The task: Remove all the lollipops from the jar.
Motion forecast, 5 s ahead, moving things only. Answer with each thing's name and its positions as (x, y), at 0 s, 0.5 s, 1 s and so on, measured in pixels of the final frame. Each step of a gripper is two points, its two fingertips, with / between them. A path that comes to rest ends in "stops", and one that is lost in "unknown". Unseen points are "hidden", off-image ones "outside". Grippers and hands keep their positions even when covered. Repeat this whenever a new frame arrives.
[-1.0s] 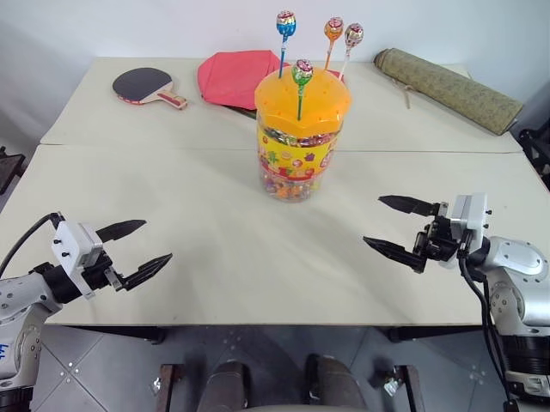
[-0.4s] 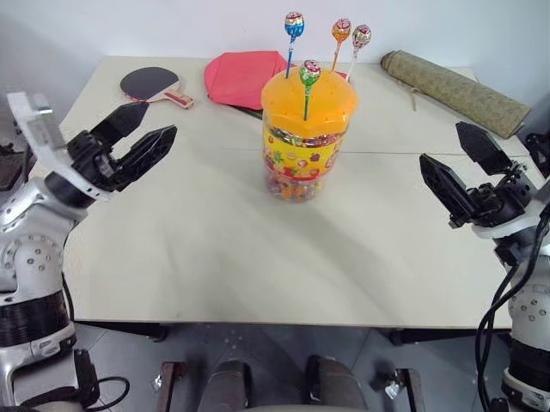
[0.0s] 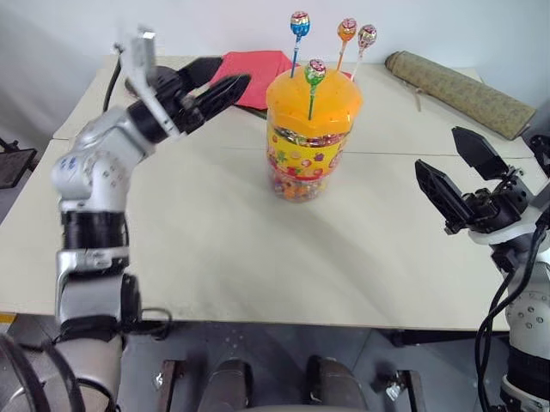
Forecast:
blue lollipop: (298, 39) (296, 38) (279, 19) (212, 137) (158, 228) (168, 227) hidden hidden (160, 231) (158, 231) (155, 233)
green lollipop: (314, 84) (311, 84) (310, 84) (311, 84) (312, 83) (319, 84) (312, 83) (292, 37) (192, 200) (199, 239) (236, 259)
white-stick lollipop: (363, 48) (362, 46) (358, 45) (360, 46) (361, 47) (369, 48) (361, 46) (356, 45) (360, 46) (356, 46) (351, 44)
orange lollipop: (345, 40) (343, 39) (340, 38) (341, 39) (343, 39) (350, 41) (342, 39) (339, 39) (341, 38) (337, 39) (332, 37)
left gripper: (223, 58)/(251, 76) (273, 42)/(297, 53) (284, 26)/(288, 27) (213, 144)/(218, 146) (156, 235)/(164, 239) (223, 107)/(238, 141) (308, 84)/(327, 108) (305, 52)/(309, 54) (198, 208)/(202, 209) (189, 222)/(202, 234) (156, 104)/(178, 132)
right gripper: (453, 128)/(416, 161) (448, 126)/(407, 160) (438, 120)/(398, 155) (395, 158)/(374, 202) (359, 191)/(353, 242) (431, 141)/(402, 185) (438, 136)/(404, 176) (425, 124)/(392, 170) (363, 185)/(359, 234) (376, 161)/(360, 203) (369, 54)/(339, 66)

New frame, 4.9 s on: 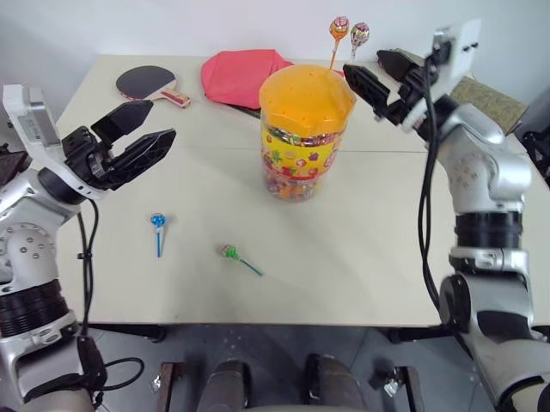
blue lollipop: (158, 231) (140, 239) (140, 239) (142, 239) (144, 239) (143, 239) (144, 238) (147, 237) (142, 240) (137, 242) (141, 240)
green lollipop: (239, 258) (226, 261) (226, 263) (227, 262) (228, 262) (227, 262) (228, 261) (231, 262) (227, 263) stops
white-stick lollipop: (357, 45) (329, 40) (330, 40) (369, 78) (407, 116) (442, 167) (436, 201) (436, 217) (426, 214) (420, 212) (430, 214)
orange lollipop: (337, 38) (310, 33) (310, 33) (313, 32) (315, 32) (312, 32) (312, 32) (319, 32) (311, 32) (307, 29) (383, 16)
left gripper: (153, 102)/(175, 130) (167, 112)/(189, 137) (165, 110)/(187, 136) (177, 128)/(196, 160) (189, 147)/(205, 183) (204, 173)/(216, 217) (201, 166)/(215, 212) (170, 129)/(192, 159) (166, 114)/(189, 138) (164, 107)/(189, 131) (183, 126)/(201, 164)
right gripper: (376, 51)/(343, 65) (340, 65)/(326, 70) (336, 62)/(323, 68) (370, 95)/(361, 99) (405, 127)/(399, 130) (437, 173)/(433, 176) (455, 186)/(437, 199) (381, 77)/(357, 95) (325, 44)/(301, 54) (304, 39)/(294, 43) (385, 12)/(379, 16)

